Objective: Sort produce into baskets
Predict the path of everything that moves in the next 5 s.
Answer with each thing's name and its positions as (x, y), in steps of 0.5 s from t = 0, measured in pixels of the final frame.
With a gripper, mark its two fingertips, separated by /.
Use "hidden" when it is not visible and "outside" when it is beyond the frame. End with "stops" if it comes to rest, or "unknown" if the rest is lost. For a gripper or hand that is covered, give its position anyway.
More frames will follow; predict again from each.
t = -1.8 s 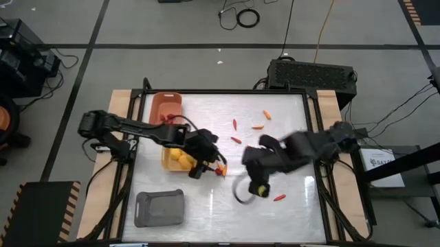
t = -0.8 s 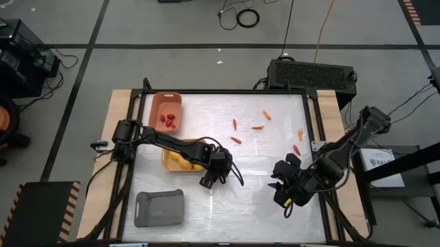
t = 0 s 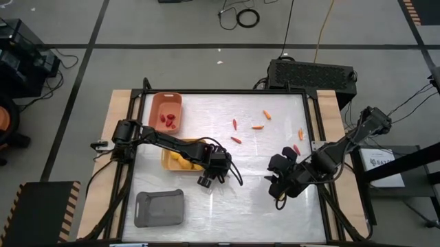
robot's left gripper: (220, 169)/(217, 174) (223, 168)/(221, 172) (207, 139)/(207, 143) (171, 111)/(171, 114) (161, 109)/(164, 114) (173, 120)/(178, 125) (216, 141)/(217, 149) (232, 167)/(230, 177) (233, 173)/(231, 183) (247, 167)/(248, 177) (237, 170)/(241, 178)
robot's right gripper: (265, 177)/(268, 170) (265, 177)/(268, 170) (263, 178)/(266, 171) (255, 173)/(258, 166) (254, 170)/(257, 164) (264, 179)/(266, 172) (266, 182)/(268, 174) (257, 174)/(262, 169) (258, 182)/(263, 177) (274, 182)/(277, 175) (276, 178)/(278, 171)

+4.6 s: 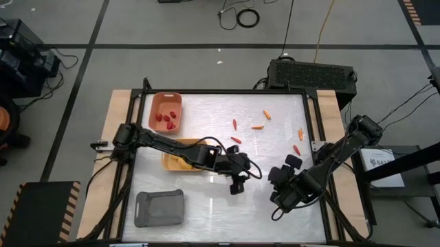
robot's left gripper: (249, 168)/(250, 178) (233, 168)/(238, 176) (226, 162)/(231, 168) (225, 164)/(230, 171) (224, 162)/(229, 170) (228, 158)/(231, 166) (227, 159)/(228, 168) (227, 160)/(227, 168) (228, 163)/(228, 167) (229, 167)/(221, 175) (228, 169)/(219, 177)
robot's right gripper: (275, 180)/(278, 173) (274, 179)/(276, 172) (264, 183)/(267, 177) stops

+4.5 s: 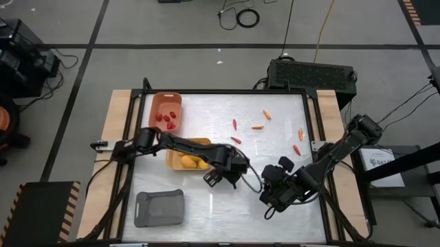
robot's left gripper: (229, 167)/(221, 175) (228, 169)/(219, 177) (225, 171)/(220, 176) (224, 171)/(224, 171) (213, 181)/(213, 181) (172, 203)/(172, 203) (163, 211)/(163, 213) (169, 202)/(169, 211) (215, 172)/(216, 181) (230, 159)/(232, 166) (221, 159)/(225, 165)
robot's right gripper: (262, 182)/(266, 175) (263, 183)/(267, 176) (263, 183)/(267, 176) (263, 183)/(267, 176) (263, 182)/(266, 175) (256, 181)/(258, 174) (253, 181)/(255, 173) (254, 182)/(256, 174) (268, 185)/(271, 178) (284, 199)/(285, 192) (279, 196)/(282, 189)

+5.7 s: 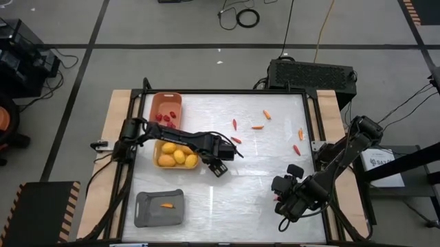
robot's left gripper: (209, 158)/(214, 164) (218, 162)/(223, 168) (214, 162)/(217, 169) (213, 163)/(215, 170) (215, 168)/(215, 168) (200, 182)/(200, 183) (168, 209)/(167, 209) (163, 205)/(162, 211) (174, 186)/(173, 195) (189, 163)/(188, 172) (194, 156)/(192, 165)
robot's right gripper: (278, 193)/(280, 185) (277, 190)/(279, 183) (274, 195)/(277, 188) (273, 194)/(276, 187) (273, 194)/(275, 187) (275, 195)/(276, 188) (282, 201)/(280, 193) (284, 203)/(280, 194) (283, 203)/(282, 198) (264, 201)/(264, 201) (212, 185)/(212, 184)

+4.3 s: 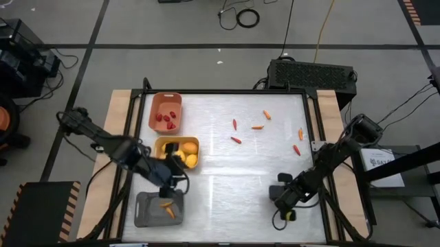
red chili pepper: hidden hidden hidden (172, 194) (166, 201) (173, 202) (178, 201) stops
robot's left gripper: (189, 168)/(188, 178) (193, 157)/(191, 166) (191, 150)/(188, 159) (184, 146)/(181, 155) (185, 138)/(184, 147) (184, 138)/(184, 147) (189, 136)/(188, 145) (208, 144)/(208, 152) (221, 125)/(222, 132) (215, 128)/(216, 135) (211, 131)/(210, 139)
robot's right gripper: (279, 202)/(279, 202) (231, 188)/(232, 188) (185, 189)/(185, 188) (172, 195)/(172, 194) (167, 202)/(166, 199) (166, 203)/(164, 198) (204, 169)/(204, 164) (250, 138)/(250, 133) (257, 125)/(257, 121) (254, 130)/(255, 127) (255, 131)/(256, 130)

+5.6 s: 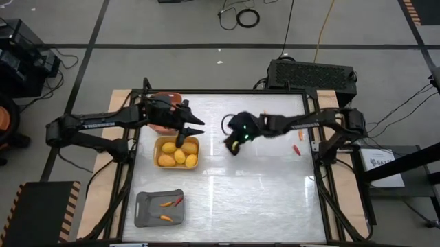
robot's left gripper: (205, 124)/(204, 132) (204, 129)/(202, 137) (203, 134)/(201, 142) (202, 141)/(200, 149) (201, 144)/(199, 151) (194, 115)/(194, 124) (193, 111)/(193, 119) (190, 117)/(190, 124) (194, 112)/(194, 120) (202, 110)/(202, 117) (205, 115)/(205, 123)
robot's right gripper: (225, 142)/(225, 142) (199, 160)/(199, 160) (173, 183)/(173, 183) (165, 195)/(165, 195) (165, 203)/(166, 198) (181, 180)/(183, 176) (227, 139)/(230, 134) (269, 135)/(273, 131) (294, 147)/(299, 144) (295, 150)/(299, 147) (291, 149)/(295, 146)

